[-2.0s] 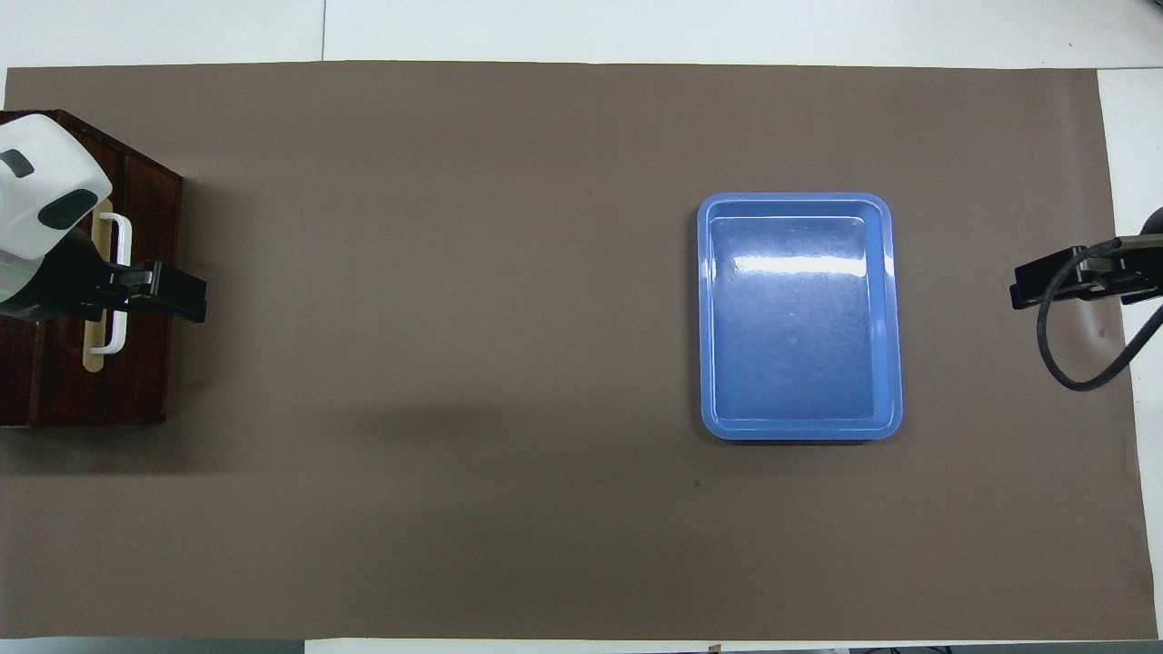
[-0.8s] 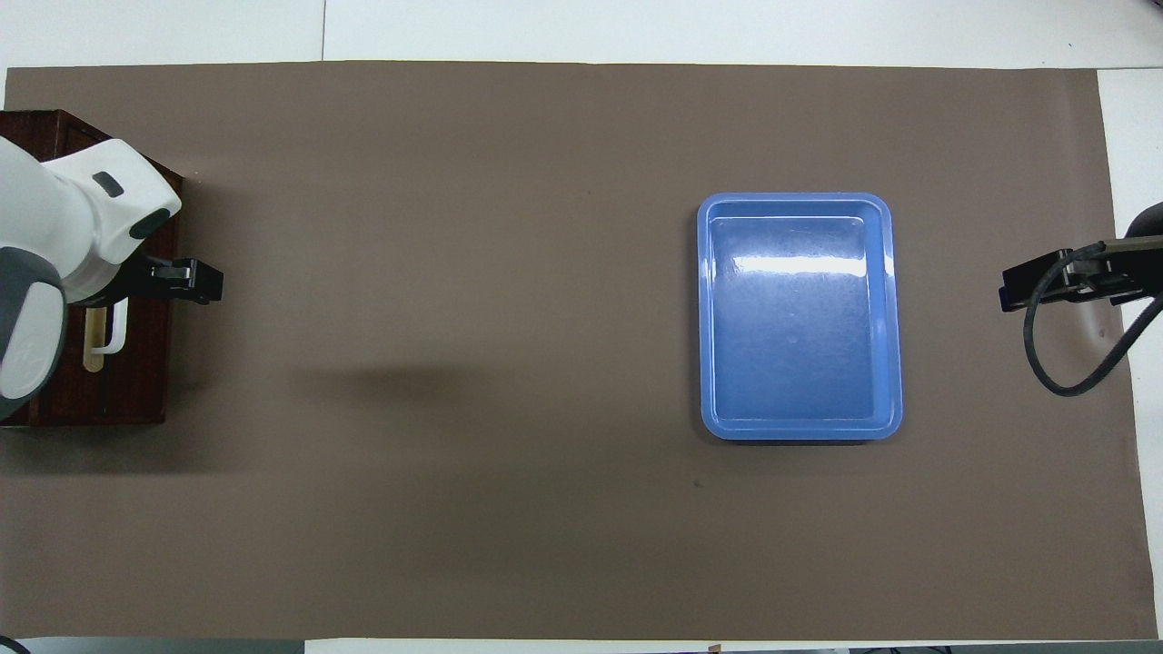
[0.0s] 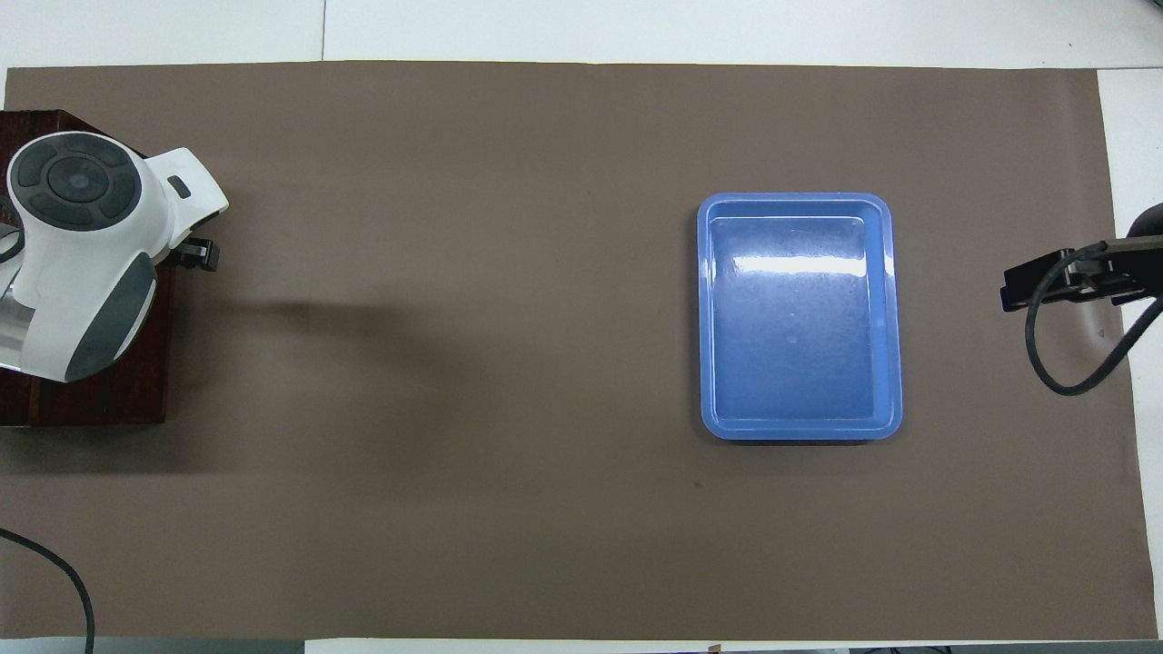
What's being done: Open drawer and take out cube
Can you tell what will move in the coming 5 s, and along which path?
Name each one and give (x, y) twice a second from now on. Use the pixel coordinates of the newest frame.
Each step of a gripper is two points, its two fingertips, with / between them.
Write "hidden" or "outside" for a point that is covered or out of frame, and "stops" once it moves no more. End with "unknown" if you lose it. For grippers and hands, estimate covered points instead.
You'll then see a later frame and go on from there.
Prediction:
wooden drawer with white handle: (25, 280) (25, 280) (25, 280) (32, 280) (57, 280) (84, 280) (103, 282) (136, 282) stops
robot's left gripper: (185, 257)/(95, 241) (193, 258)/(109, 243) (198, 259)/(115, 244) (209, 258)/(128, 243) (238, 257)/(158, 244) (261, 263)/(183, 249) (279, 264)/(202, 251) (316, 266)/(241, 254) (318, 264)/(241, 253) (290, 241)/(202, 232) (178, 193)/(97, 233)

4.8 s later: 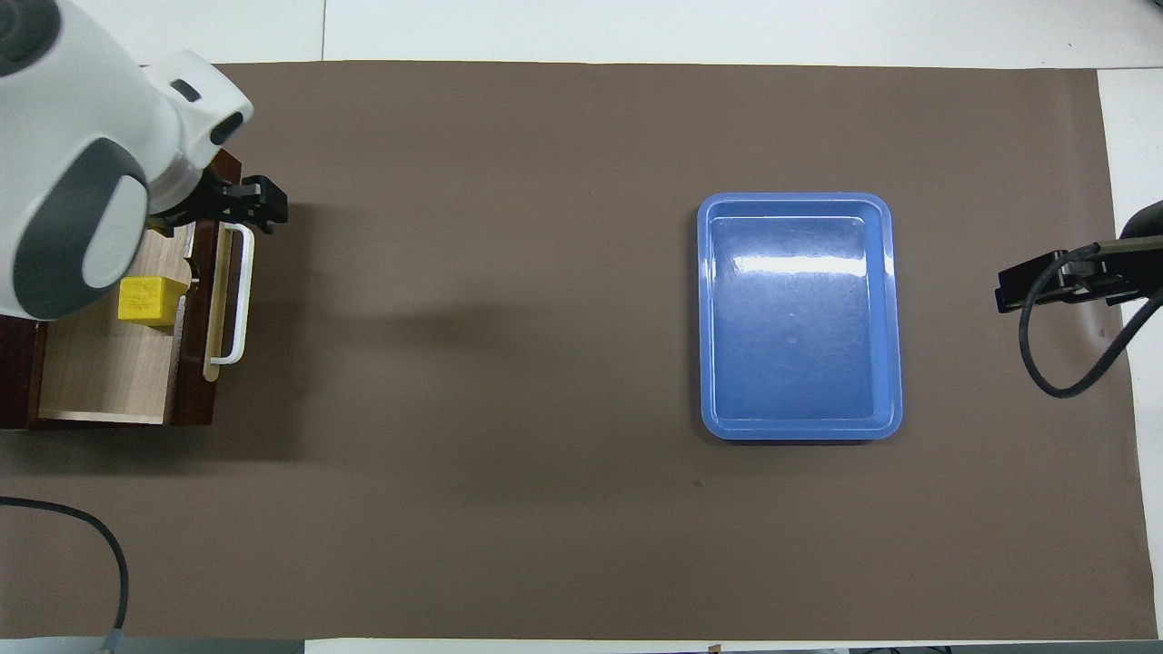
yellow cube: (151, 302) (151, 302) (151, 302) (151, 302) (151, 302) (151, 302) (146, 297) (130, 249) (267, 245) (351, 251) (369, 253)
robot's left gripper: (254, 216)/(163, 226) (104, 189)/(43, 255) (103, 222)/(89, 302) (122, 240)/(114, 316) (126, 259)/(118, 332) (133, 271)/(127, 331) (140, 274)/(136, 317) (105, 223)/(98, 271) (250, 219)/(249, 267) (339, 229)/(343, 274) (348, 231)/(353, 276)
robot's right gripper: (1107, 291)/(1005, 298) (1106, 292)/(1004, 299) (1103, 294)/(1002, 301) (1096, 301)/(996, 308) (1021, 327)/(932, 301) (858, 348)/(796, 283) (668, 344)/(638, 261) (571, 350)/(555, 268) (509, 341)/(504, 262) (447, 324)/(445, 247) (422, 303)/(419, 225)

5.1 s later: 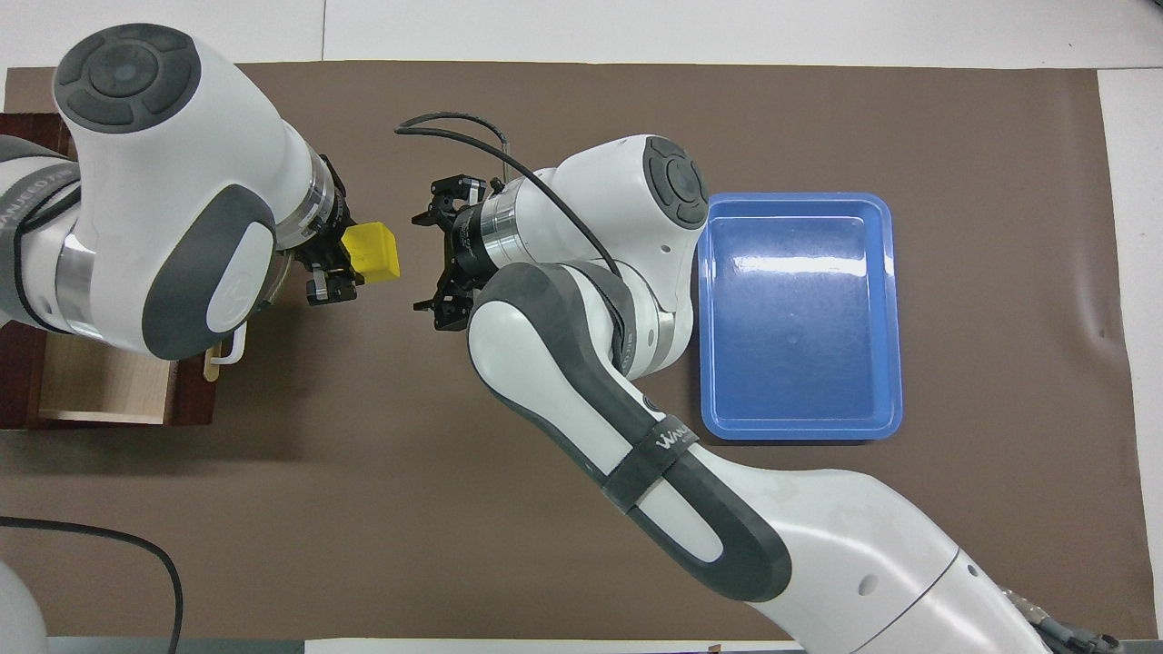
yellow cube: (369, 253) (376, 254) (380, 256) (392, 259) (401, 261) (403, 260) (403, 260) (404, 257) (431, 234) (513, 195) (666, 167)
robot's left gripper: (348, 231)/(353, 276) (354, 233)/(359, 278) (368, 237)/(374, 282) (377, 240)/(383, 285) (380, 243)/(385, 288) (380, 242)/(385, 287) (380, 242)/(385, 287) (380, 240)/(386, 287) (376, 221)/(386, 299) (376, 230)/(383, 307) (303, 237)/(301, 311)
robot's right gripper: (421, 301)/(418, 223) (413, 296)/(407, 217) (408, 297)/(402, 217) (402, 306)/(394, 227) (401, 289)/(397, 243) (401, 289)/(397, 242) (401, 289)/(397, 242) (402, 287)/(398, 241) (406, 285)/(402, 238) (508, 213)/(510, 168) (699, 184)/(696, 143)

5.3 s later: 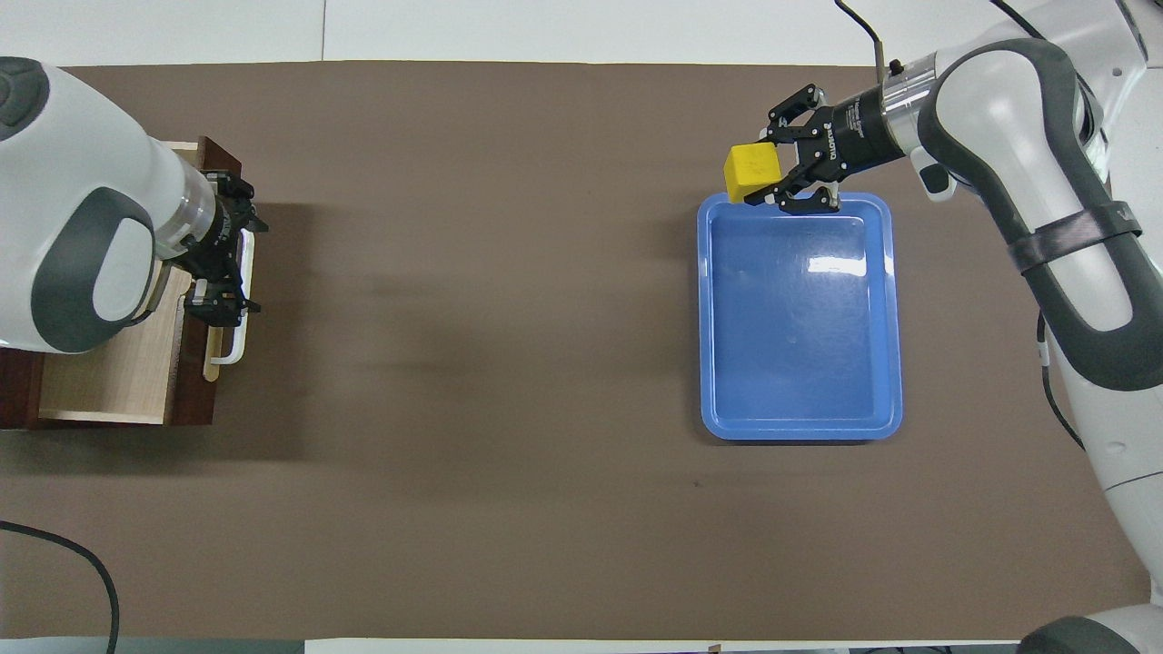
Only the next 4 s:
wooden drawer with white handle: (142, 282) (111, 282) (37, 282) (25, 282) stops
yellow cube: (752, 171) (754, 222) (753, 249) (747, 260) stops
robot's left gripper: (233, 228)/(225, 302) (164, 229)/(148, 303) (83, 236)/(63, 311) (85, 234)/(64, 308) (105, 212)/(65, 286) (164, 241)/(83, 276) (188, 250)/(105, 275) (189, 300)/(100, 310) (181, 307)/(88, 316)
robot's right gripper: (750, 210)/(745, 170) (750, 251)/(744, 213) (750, 270)/(747, 233) (743, 279)/(739, 242) (743, 286)/(738, 242) (749, 283)/(739, 219) (857, 279)/(812, 213) (1028, 272)/(933, 268) (1135, 330)/(1026, 348)

